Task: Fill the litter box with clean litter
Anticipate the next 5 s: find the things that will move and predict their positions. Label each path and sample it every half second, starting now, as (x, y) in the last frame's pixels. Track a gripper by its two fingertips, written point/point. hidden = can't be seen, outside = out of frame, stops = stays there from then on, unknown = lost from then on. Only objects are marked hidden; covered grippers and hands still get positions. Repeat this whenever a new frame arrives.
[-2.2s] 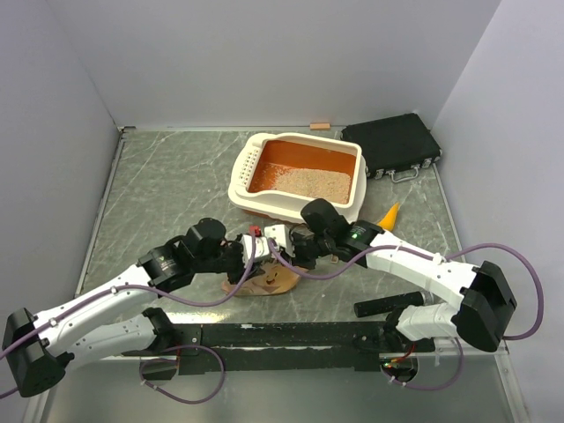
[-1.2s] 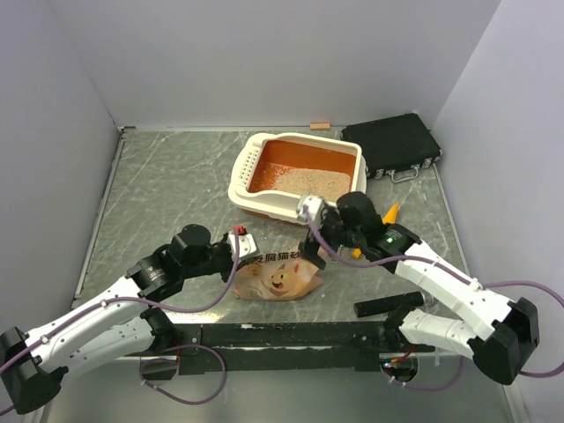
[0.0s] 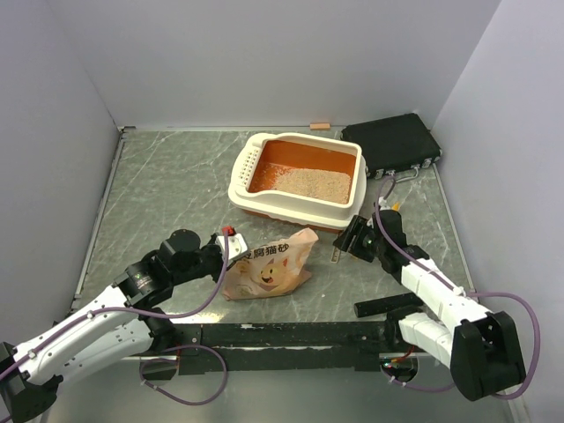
long piano-key bag clip: (337, 248) (337, 248) (337, 247) (337, 246) (337, 244) (351, 248) (367, 238) (329, 240) (303, 256) (289, 249) (291, 236)
robot's left gripper: (243, 254)/(243, 254) (243, 254)/(243, 254) (243, 254)/(243, 254) (243, 254)/(243, 254) (243, 254)/(243, 254) (243, 249)/(247, 258) (249, 235)/(255, 250) (268, 229)/(274, 243) (273, 222)/(277, 233) (270, 222)/(273, 228) (262, 231)/(266, 242)
robot's right gripper: (334, 242)/(349, 249) (335, 242)/(350, 250) (340, 245)/(346, 248) (343, 243)/(346, 245) (343, 237)/(343, 237) (354, 242)/(354, 242) (369, 242)/(369, 242) (338, 242)/(338, 242) (314, 256)/(314, 256) (303, 247)/(303, 247) (301, 238)/(301, 238)

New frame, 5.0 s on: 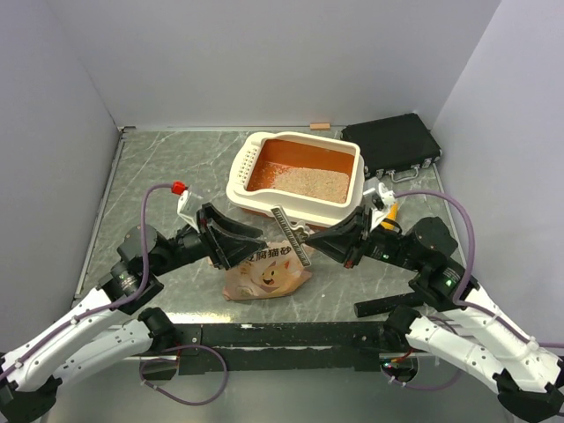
long piano-key bag clip: (293, 235) (278, 240) (275, 242) (273, 243) (272, 246) (272, 254) (273, 257) (278, 250) (292, 246) (306, 241) (300, 240)
robot's left gripper: (262, 231)/(266, 242) (266, 230)/(270, 242) (267, 231)/(270, 241) (268, 236)/(268, 237) (268, 239)/(269, 240) (269, 249)/(269, 250) (270, 251)/(270, 252) (257, 228)/(263, 254) (242, 219)/(260, 239) (244, 232)/(261, 251) (241, 241)/(255, 257)
robot's right gripper: (303, 237)/(303, 237) (290, 242)/(290, 242) (287, 243)/(287, 243) (286, 245)/(286, 245) (297, 263)/(302, 236) (283, 260)/(289, 233) (281, 263)/(285, 237) (289, 247)/(289, 247) (308, 238)/(308, 238) (315, 240)/(315, 240) (309, 238)/(309, 238)

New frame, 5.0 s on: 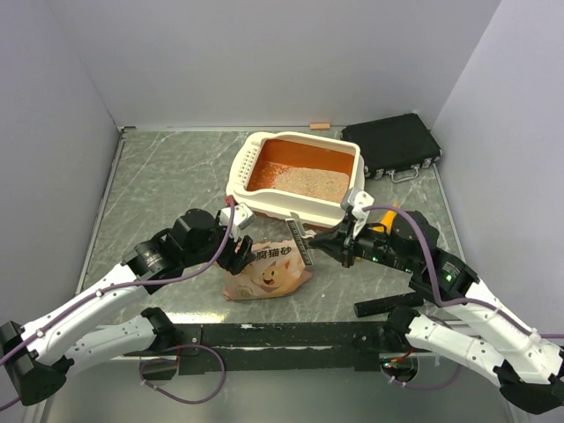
peach cat litter bag: (266, 268) (267, 268) (267, 268) (267, 269) (265, 269) (262, 271) (259, 274) (257, 275) (254, 277) stops
long piano-key bag clip: (300, 241) (294, 235) (282, 234) (278, 238) (276, 241) (274, 246) (268, 250) (266, 253) (262, 255) (259, 254) (258, 251)
robot's left gripper: (241, 241)/(255, 257) (245, 253)/(246, 255) (244, 255)/(244, 255) (244, 257)/(244, 257) (243, 257)/(243, 257) (240, 258)/(240, 258) (240, 258)/(240, 258) (238, 256)/(238, 256) stops
robot's right gripper: (309, 238)/(309, 238) (301, 233)/(301, 233) (291, 230)/(291, 230) (287, 234)/(287, 234) (286, 234)/(286, 234) (284, 242)/(284, 242) (277, 246)/(277, 246) (275, 248)/(275, 248) (274, 252)/(273, 251) (279, 269)/(274, 238) (279, 249)/(284, 214)

